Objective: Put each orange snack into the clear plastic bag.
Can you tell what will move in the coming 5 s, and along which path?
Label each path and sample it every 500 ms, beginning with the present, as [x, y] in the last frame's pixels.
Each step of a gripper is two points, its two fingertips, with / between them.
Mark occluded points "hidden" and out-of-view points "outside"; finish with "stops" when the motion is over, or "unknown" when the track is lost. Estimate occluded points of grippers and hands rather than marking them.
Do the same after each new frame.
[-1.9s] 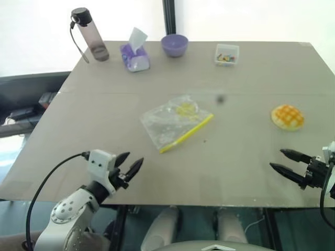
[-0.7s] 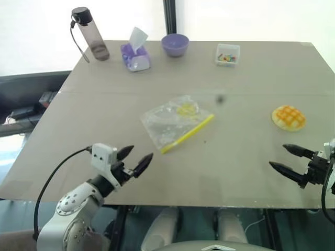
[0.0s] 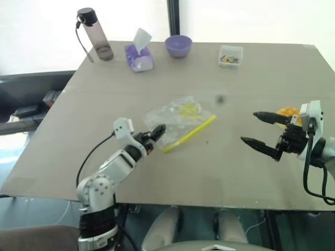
clear plastic zip bag with yellow seal: [178, 122] [194, 120] [195, 124] [192, 125] [191, 120] [201, 101] [198, 94] [197, 93] [197, 92] [198, 92] [199, 91]
round orange waffle-patterned bun: [291, 119] [292, 121] [284, 116] [283, 116] [283, 116] [281, 115] [278, 113] stops
left gripper: [161, 127]/[165, 125] [173, 129]/[171, 133] [184, 133]/[183, 135] [184, 135]/[183, 137] [172, 127]/[173, 129] [156, 101]/[165, 103] [183, 100]/[193, 105] [187, 100]/[197, 106] [190, 102]/[193, 105] stops
right gripper: [253, 113]/[241, 138] [252, 119]/[240, 143] [237, 111]/[226, 133] [215, 106]/[210, 119] [213, 108]/[215, 112] [217, 97]/[216, 99] [208, 94]/[207, 96] [206, 93]/[205, 95] [211, 84]/[203, 96] [220, 88]/[211, 97] [211, 94]/[210, 96]

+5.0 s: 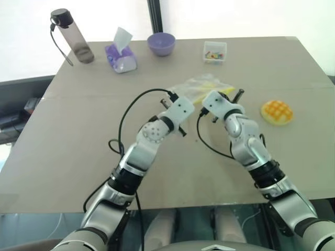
clear plastic zip bag with yellow seal: [199, 91] [196, 91] [196, 90] [196, 90] [197, 90] [199, 93] [202, 93] [206, 94] [207, 94] [210, 94] [211, 95]
left gripper: [192, 103]/[193, 105] [191, 99]/[193, 101] [193, 102]/[195, 103] [195, 104]/[197, 106] [195, 105]/[197, 106] [193, 104]/[195, 105] [196, 105]/[197, 107] [198, 107]/[200, 109] [199, 108]/[201, 109] stops
right gripper: [211, 94]/[210, 96] [209, 94]/[207, 96] [209, 95]/[207, 97] [208, 95]/[207, 97] [213, 93]/[211, 97] [219, 93]/[217, 97] [218, 94]/[213, 99] [218, 95]/[209, 102] [220, 89]/[210, 102] [257, 95]/[246, 105] [289, 106]/[272, 108]

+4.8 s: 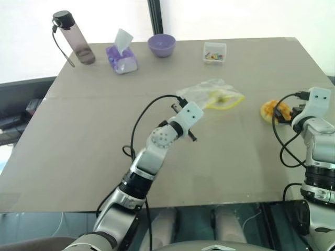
clear plastic zip bag with yellow seal: [211, 95] [212, 95] [212, 95] [212, 95] [213, 95] [215, 94] [216, 94] [217, 95] [218, 96] stops
round orange waffle-patterned bun: [277, 112] [274, 112] [271, 112] [269, 112] [258, 113] [242, 116] [239, 115] [237, 113] [239, 112] [241, 115] [240, 112]
left gripper: [201, 107]/[203, 109] [201, 107]/[203, 109] [202, 107]/[203, 109] [202, 107]/[203, 109] [202, 107]/[204, 109] [204, 108]/[206, 110] [205, 109]/[207, 110] [206, 109]/[207, 111] [206, 109]/[207, 111] [206, 109]/[208, 110] [211, 110]/[213, 112]
right gripper: [292, 107]/[275, 109] [285, 105]/[267, 106] [278, 104]/[262, 105] [270, 110]/[263, 112] [261, 110]/[256, 113] [246, 114]/[243, 117] [244, 113]/[241, 116] stops

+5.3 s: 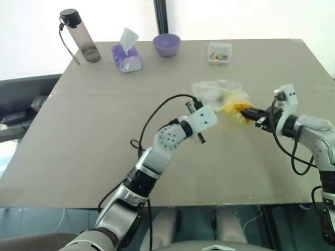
clear plastic zip bag with yellow seal: [220, 96] [224, 95] [219, 102] [214, 107] [212, 109] [211, 109] [211, 103] [212, 93] [209, 100] [205, 105] [202, 110]
round orange waffle-patterned bun: [238, 110] [238, 101] [231, 104] [219, 107] [215, 110] [213, 111] [215, 108] [218, 102] [216, 108] [213, 111] [209, 114]
left gripper: [215, 111]/[216, 112] [218, 115]/[219, 117] [221, 117]/[222, 119] [221, 116]/[222, 118] [209, 116]/[210, 118] [206, 117]/[207, 118] [207, 108]/[208, 110] [208, 94]/[210, 96] [203, 102]/[204, 104] [199, 110]/[200, 112] [194, 119]/[195, 120]
right gripper: [243, 109]/[241, 112] [246, 99]/[243, 102] [236, 102]/[234, 105] [225, 102]/[223, 108] [246, 113]/[238, 122] [242, 107]/[235, 118] [248, 96]/[245, 104] [265, 81]/[264, 86] [255, 99]/[252, 104] [243, 106]/[238, 115] [232, 114]/[225, 126]

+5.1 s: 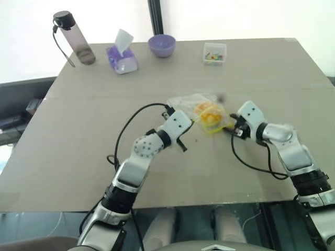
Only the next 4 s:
clear plastic zip bag with yellow seal: [201, 111] [210, 109] [220, 107] [231, 106] [230, 106] [230, 107] [230, 107] [228, 108] [226, 107]
round orange waffle-patterned bun: [209, 115] [214, 114] [221, 113] [228, 112] [229, 113] [230, 113] [230, 113] [229, 112] [228, 111]
left gripper: [193, 120]/[194, 122] [196, 114]/[197, 115] [200, 105]/[201, 107] [204, 97]/[205, 99] [203, 96]/[204, 98] [205, 97]/[206, 99] [205, 96]/[206, 98] [200, 100]/[201, 102] [197, 102]/[198, 104]
right gripper: [229, 115]/[222, 128] [233, 108]/[228, 118] [239, 95]/[234, 109] [245, 82]/[240, 99] [213, 84]/[211, 100] [208, 91]/[207, 97] [207, 93]/[207, 97] [222, 95]/[222, 99] [245, 94]/[244, 98]

